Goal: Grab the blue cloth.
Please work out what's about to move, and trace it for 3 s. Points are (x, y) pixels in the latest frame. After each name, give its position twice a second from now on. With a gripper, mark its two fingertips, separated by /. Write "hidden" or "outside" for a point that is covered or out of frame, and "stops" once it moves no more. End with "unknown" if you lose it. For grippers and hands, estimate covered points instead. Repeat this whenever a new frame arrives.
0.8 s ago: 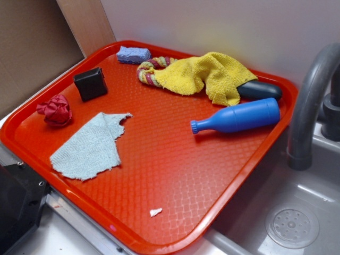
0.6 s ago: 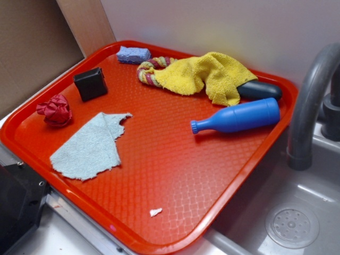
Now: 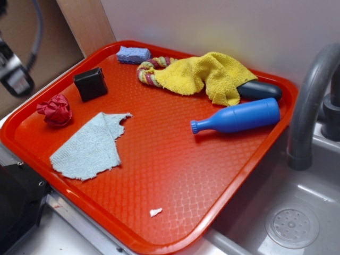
light blue cloth: (90, 147) (90, 147) (90, 147) (89, 147) (85, 148) (81, 149) (78, 149)
blue plastic bottle: (240, 116) (240, 116) (240, 116) (240, 116) (239, 113) (238, 111) (237, 109)
robot's right gripper: (13, 62)/(29, 80) (38, 85)/(55, 105) (52, 93)/(70, 115) (92, 121)/(106, 144) (97, 124)/(110, 141) (96, 131)/(104, 142) (72, 101)/(78, 105)

